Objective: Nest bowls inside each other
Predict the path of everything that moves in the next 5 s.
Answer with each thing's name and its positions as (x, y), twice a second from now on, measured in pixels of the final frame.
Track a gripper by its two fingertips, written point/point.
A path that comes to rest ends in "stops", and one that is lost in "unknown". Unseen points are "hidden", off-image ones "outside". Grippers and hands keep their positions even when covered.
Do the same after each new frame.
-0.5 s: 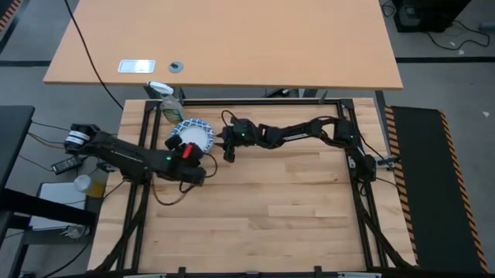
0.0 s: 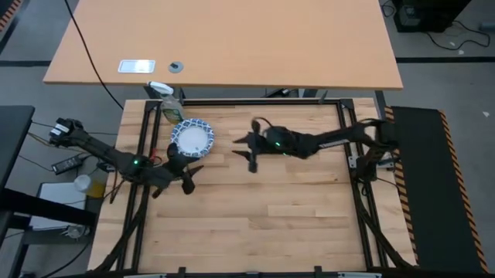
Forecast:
robot's left gripper: (200, 158)/(204, 165) (198, 157)/(199, 164) (199, 166)/(198, 171) (197, 177)/(196, 179) (193, 175)/(193, 175) (191, 168)/(191, 168) (195, 173)/(195, 173) (186, 181)/(186, 181) stops
robot's right gripper: (230, 149)/(231, 141) (268, 156)/(269, 147) (291, 163)/(293, 154) (301, 167)/(303, 159) (308, 166)/(310, 158) (303, 159)/(303, 152) (314, 151)/(314, 143) stops

